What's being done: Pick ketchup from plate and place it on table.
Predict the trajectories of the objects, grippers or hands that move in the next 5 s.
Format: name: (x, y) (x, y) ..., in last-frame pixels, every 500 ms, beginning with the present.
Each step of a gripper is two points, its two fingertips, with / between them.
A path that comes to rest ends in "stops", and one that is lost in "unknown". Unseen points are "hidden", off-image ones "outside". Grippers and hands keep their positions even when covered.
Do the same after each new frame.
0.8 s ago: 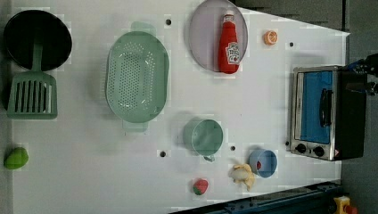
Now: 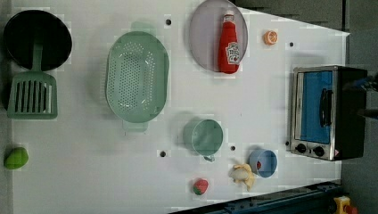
red ketchup bottle: (229, 44) (229, 44) (229, 44) (229, 44) (228, 44) (228, 44) (227, 44) (231, 44) (245, 41) (306, 37) (325, 69)
black robot gripper: (343, 88)/(358, 112) (296, 84)/(314, 102) (258, 76)/(278, 88) (245, 56)/(266, 64) (234, 43)/(253, 48) (225, 45)/(241, 48) (216, 47)/(230, 48) (219, 47)/(231, 48) (231, 43)/(243, 45) (289, 36)/(300, 39) (307, 67)/(317, 70)

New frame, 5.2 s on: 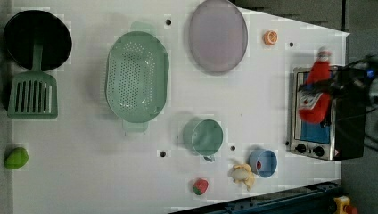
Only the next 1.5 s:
red ketchup bottle: (315, 89) (288, 102) (260, 114) (245, 121)
black robot gripper: (299, 88)/(308, 91) (278, 98)/(289, 103) (257, 108)/(270, 114) (245, 114)/(260, 121)

